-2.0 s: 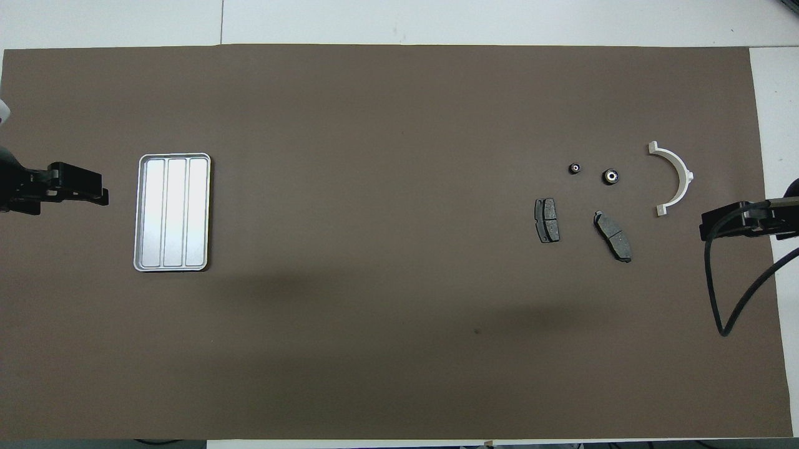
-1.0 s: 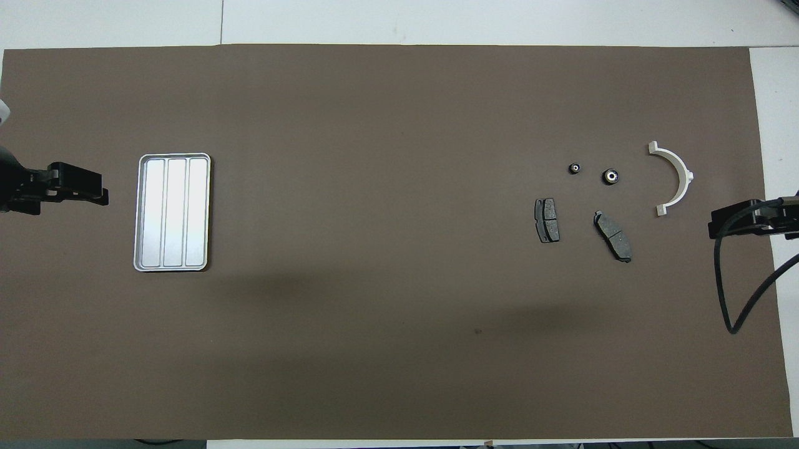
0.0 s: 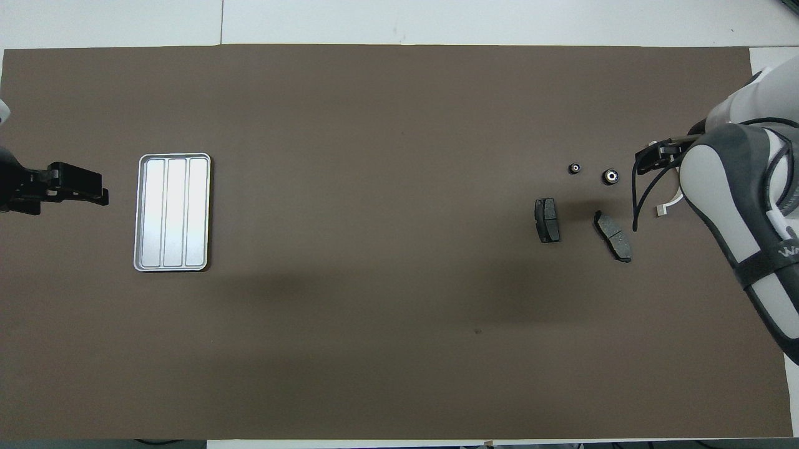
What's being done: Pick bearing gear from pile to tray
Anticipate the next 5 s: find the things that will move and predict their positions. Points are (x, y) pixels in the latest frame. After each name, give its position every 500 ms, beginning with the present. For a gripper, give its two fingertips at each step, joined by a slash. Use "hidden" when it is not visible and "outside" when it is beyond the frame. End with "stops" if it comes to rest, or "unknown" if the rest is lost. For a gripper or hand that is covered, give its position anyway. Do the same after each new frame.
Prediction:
robot's left gripper: (100, 196)/(35, 206) (100, 196)/(35, 206) (100, 196)/(35, 206) (101, 197)/(36, 207) (103, 199)/(39, 209) (103, 200)/(39, 209) (105, 202)/(41, 211) (107, 203)/(43, 213) (107, 203)/(44, 212) (110, 204)/(47, 214) (112, 207)/(49, 217)
robot's right gripper: (692, 165)/(641, 168) (669, 160)/(622, 163) (658, 162)/(613, 165) (644, 166)/(601, 170) (634, 168)/(591, 173) (633, 174)/(590, 179) (630, 178)/(594, 183) (618, 178)/(602, 180) (595, 154)/(577, 155) (462, 206)/(443, 204) (400, 243)/(382, 239)

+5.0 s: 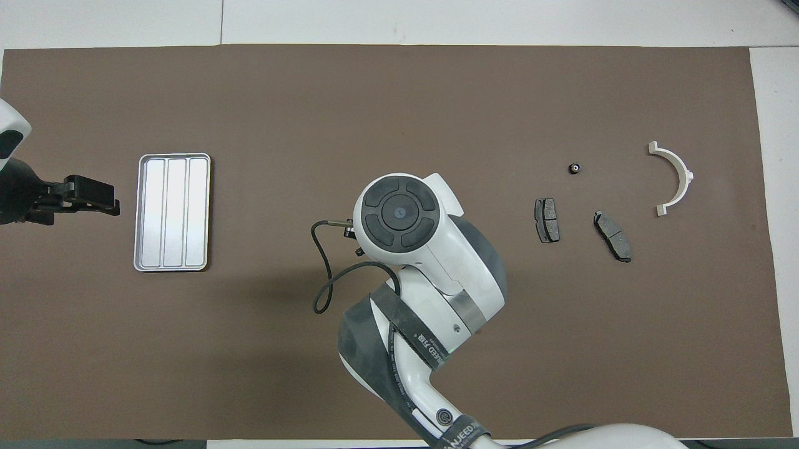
robot's left gripper: (111, 207)/(49, 216) (114, 208)/(52, 217) (122, 204)/(61, 215) (138, 208)/(77, 218) (143, 212)/(82, 221) (186, 211)/(127, 223) (336, 207)/(286, 225) (407, 202)/(366, 221) (415, 218)/(377, 240) (422, 233)/(386, 255) (425, 237)/(390, 258)
robot's right gripper: (400, 242)/(382, 238) (401, 245)/(384, 242) (403, 247)/(388, 244) (410, 250)/(395, 248) (413, 252)/(394, 249) (473, 195)/(426, 186) (608, 145)/(560, 148) (614, 149)/(569, 152) (604, 157)/(561, 161) (605, 161)/(564, 165) (598, 165)/(559, 169)

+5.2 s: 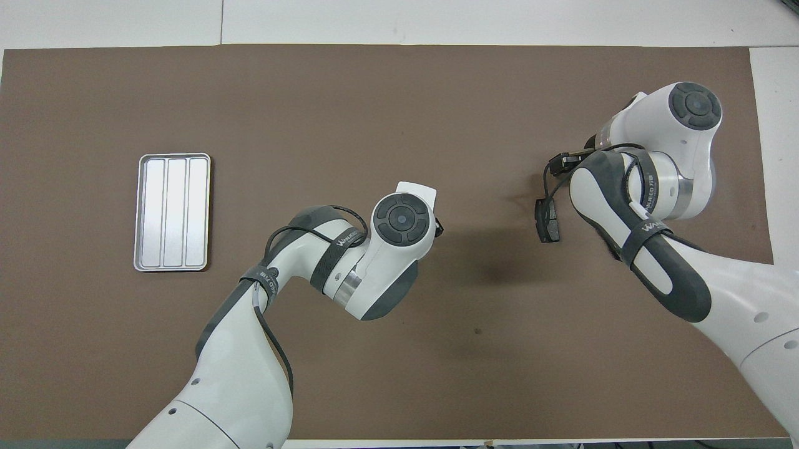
larger black bearing gear: hidden hidden hidden hidden hidden hidden (205, 232) (182, 230) (183, 233) (184, 236) (183, 240)
robot's left gripper: (423, 238)/(391, 257) (416, 240)/(393, 254) (415, 240)/(393, 254) (410, 243)/(397, 251) (390, 238)/(376, 246) (304, 234)/(288, 241) (202, 239)/(184, 243) (178, 234)/(161, 237) (184, 236)/(168, 238) stops
robot's right gripper: (593, 167)/(557, 171) (579, 168)/(565, 170) (578, 167)/(567, 169) (598, 157)/(586, 159) (609, 154)/(597, 156) (568, 171)/(555, 171) (449, 228)/(436, 226) (413, 242)/(401, 240) (404, 252)/(392, 250) (409, 254)/(399, 253) (415, 258)/(396, 255)

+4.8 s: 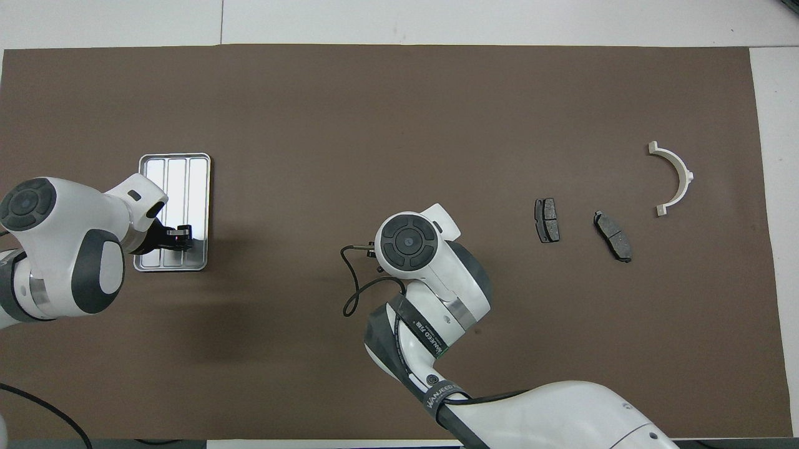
robot's left gripper: (186, 240)/(170, 242) (191, 240)/(164, 243) (183, 218)/(153, 223) (289, 216)/(260, 227) (401, 237)/(369, 252) (413, 238)/(384, 252) (414, 243)/(386, 256) (420, 253)/(395, 264) stops
robot's right gripper: (411, 257)/(400, 255) (427, 252)/(387, 245) (490, 200)/(439, 190) (625, 182)/(565, 184) (722, 197)/(651, 208) (741, 213)/(672, 221) (742, 211)/(673, 221) (762, 211)/(693, 218) (771, 212)/(702, 217) (776, 215)/(706, 220) (789, 217)/(717, 222)

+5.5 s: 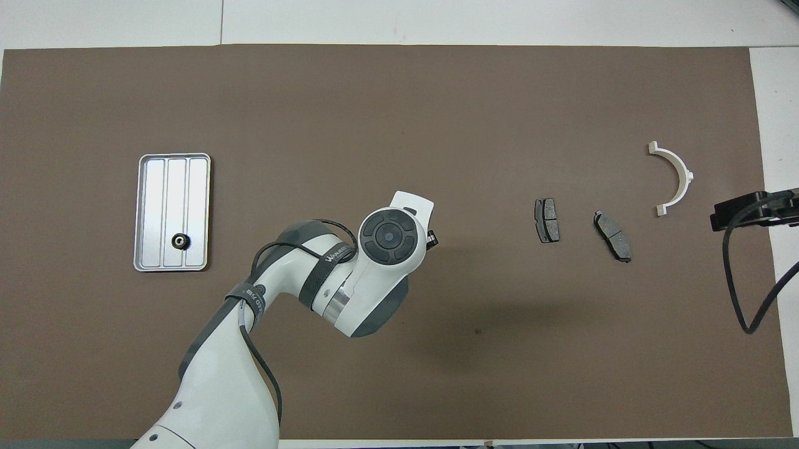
robot's left gripper: (412, 250)/(394, 259) (408, 252)/(398, 257) (395, 248)/(385, 253) (315, 223)/(303, 228) (218, 197)/(206, 201) (155, 190)/(144, 192) (159, 190)/(148, 192) (160, 194)/(149, 195) (166, 197)/(155, 198) (173, 192)/(139, 197) (140, 177)/(89, 184)

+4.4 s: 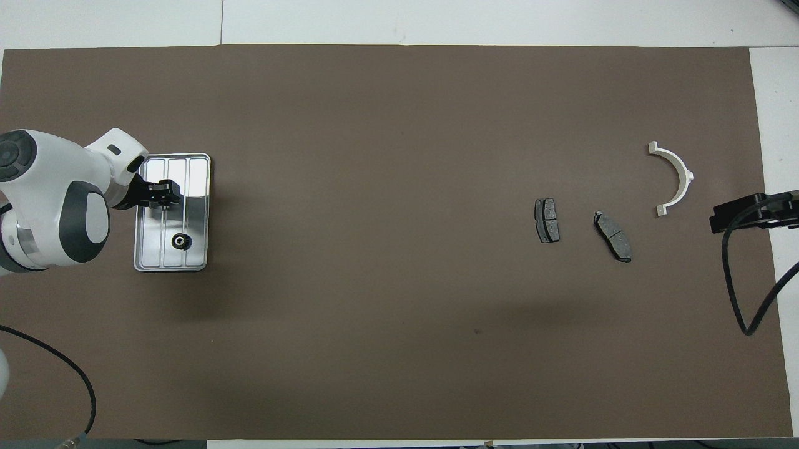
robot's left gripper: (172, 196)/(146, 199) (149, 178)/(101, 185) (106, 193)/(49, 201) (70, 236)/(4, 246) (84, 223)/(19, 231) (85, 214)/(20, 222) (82, 219)/(16, 227) (81, 213)/(15, 221) (83, 213)/(17, 220) (85, 205)/(18, 211) (83, 199)/(16, 206)

